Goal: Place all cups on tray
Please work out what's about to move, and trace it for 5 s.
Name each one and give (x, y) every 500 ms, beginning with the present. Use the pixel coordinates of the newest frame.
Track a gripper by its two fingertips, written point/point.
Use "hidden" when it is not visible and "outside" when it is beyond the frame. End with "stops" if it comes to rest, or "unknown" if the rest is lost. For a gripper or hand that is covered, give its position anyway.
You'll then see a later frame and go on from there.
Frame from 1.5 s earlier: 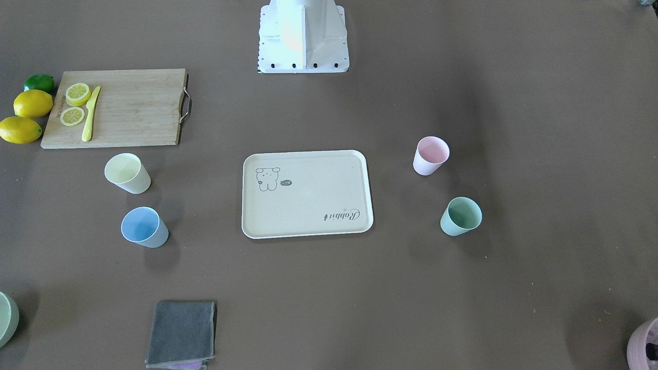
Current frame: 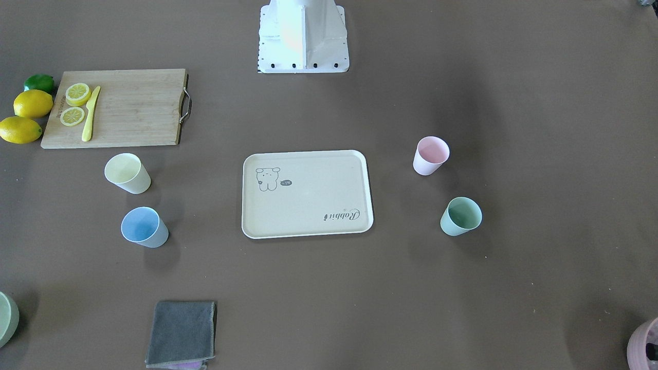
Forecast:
cream cup: (128, 173) (128, 173) (128, 173) (128, 173) (128, 173) (128, 173) (128, 173) (129, 172) (132, 170) (142, 162) (168, 155)
robot's left gripper: outside outside outside outside outside outside outside outside outside outside (625, 157)/(588, 151)
robot's right gripper: outside outside outside outside (73, 178)/(32, 187) (102, 168)/(65, 176) (117, 172)/(80, 178) (126, 174)/(92, 178) (123, 174)/(116, 175) (132, 164)/(131, 165) (157, 149)/(156, 149)

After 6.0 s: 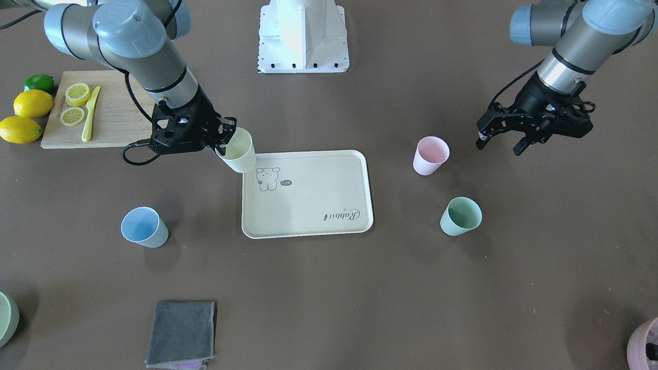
cream cup: (236, 150) (249, 157) (261, 164) (269, 170) stops
pink cup: (431, 155) (431, 155) (431, 155) (431, 155) (431, 155) (431, 155) (430, 156) (424, 155) (406, 153) (371, 159) (354, 160)
robot's left gripper: (513, 154)/(478, 148) (508, 154)/(473, 148) (507, 154)/(472, 148) (503, 153)/(467, 147) (482, 151)/(448, 147) (470, 155)/(438, 151) (450, 159)/(441, 158) (446, 156)/(445, 156) (426, 157)/(425, 157) (376, 163)/(375, 163) (357, 164)/(356, 164)
robot's right gripper: (228, 153)/(226, 153) (250, 166)/(249, 166) (256, 169)/(255, 169) (259, 171)/(251, 171) (262, 174)/(226, 174) (250, 175)/(210, 175) (235, 181)/(194, 181) (225, 185)/(183, 184) (200, 192)/(157, 192) (153, 212)/(109, 212) (121, 228)/(75, 228)

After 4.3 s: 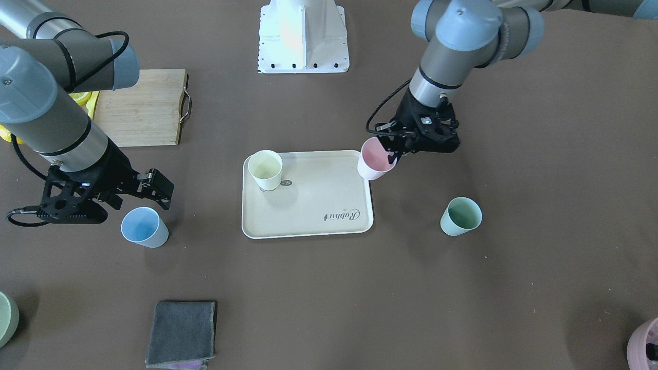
pink cup: (376, 158) (360, 160) (343, 161) stops
blue cup: (144, 227) (144, 227) (144, 227) (144, 227) (144, 227) (154, 223) (165, 219) (185, 214) (232, 208) (263, 216) (267, 215)
robot's left gripper: (393, 161)/(392, 161) (360, 164)/(359, 164) (355, 163)/(354, 163) (366, 160)/(343, 159) (378, 160)/(341, 157) (384, 164)/(346, 161) (409, 164)/(368, 162) (471, 184)/(427, 181) (522, 204)/(475, 199) (548, 216)/(500, 209) (552, 222)/(507, 215)
robot's right gripper: (169, 205)/(124, 205) (129, 223)/(83, 223) (111, 232)/(65, 231) (121, 229)/(76, 229) (135, 233)/(94, 235) (143, 231)/(122, 231) (143, 225)/(142, 225) (178, 214)/(176, 214) (228, 211)/(227, 211) (249, 218)/(248, 218) (258, 216)/(255, 216)

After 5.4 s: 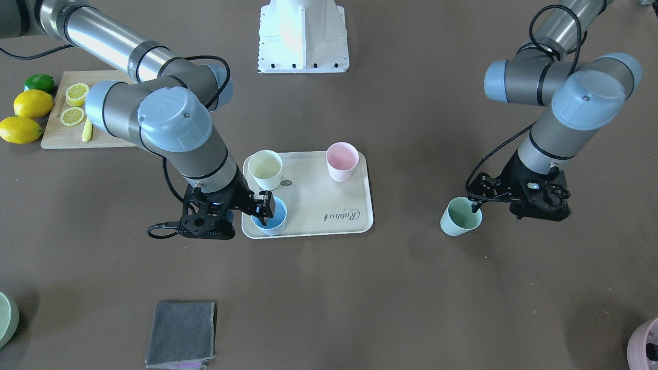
green cup: (461, 216) (461, 216) (459, 216) (439, 216) (418, 215) (392, 212) (366, 209) (347, 206) stops
robot's left gripper: (519, 216)/(477, 210) (498, 221)/(461, 215) (484, 225)/(474, 224) (478, 224)/(476, 224) (428, 218)/(427, 218) (377, 208)/(376, 208) (363, 208)/(362, 208) (379, 205)/(355, 204) (459, 198)/(413, 197) (646, 203)/(585, 196) outside
robot's right gripper: (265, 221)/(235, 220) (249, 230)/(207, 227) (233, 235)/(190, 233) (204, 232)/(158, 229) (133, 230)/(85, 229) (71, 234)/(21, 235) (51, 234)/(1, 235) (41, 230)/outside (4, 202)/outside outside outside

